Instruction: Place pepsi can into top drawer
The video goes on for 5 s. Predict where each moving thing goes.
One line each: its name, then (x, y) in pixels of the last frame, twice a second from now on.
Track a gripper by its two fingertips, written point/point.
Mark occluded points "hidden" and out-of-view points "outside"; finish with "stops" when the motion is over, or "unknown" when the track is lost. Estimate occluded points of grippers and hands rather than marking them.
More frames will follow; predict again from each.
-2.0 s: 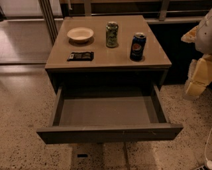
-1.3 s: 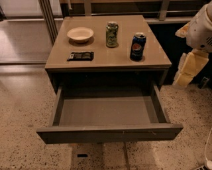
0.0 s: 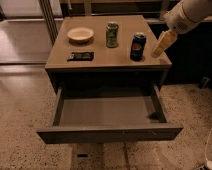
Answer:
robot gripper: (153, 55)/(164, 16) (154, 56)/(166, 20) (150, 55)/(163, 22) (144, 52)/(157, 22) (138, 49)/(152, 23) (134, 51)/(146, 26) (132, 55)/(143, 32) (132, 54)/(139, 37) (132, 51)/(136, 41) (132, 50)/(135, 41) (132, 50)/(135, 40)

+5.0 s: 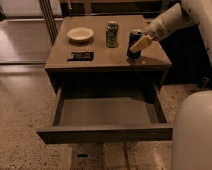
blue pepsi can: (135, 44) (136, 45) (136, 47) (135, 53) (138, 64) (136, 80) (134, 96) (135, 98) (133, 99) (132, 100) (131, 101)
robot gripper: (132, 50)/(135, 40) (134, 52)/(137, 40) (135, 54)/(137, 42) (134, 60)/(136, 48) (137, 72)/(139, 59) (135, 88)/(136, 75) (132, 103)/(133, 90) (134, 105)/(135, 93) (132, 106)/(133, 94) (130, 106)/(131, 95) (129, 107)/(130, 96)

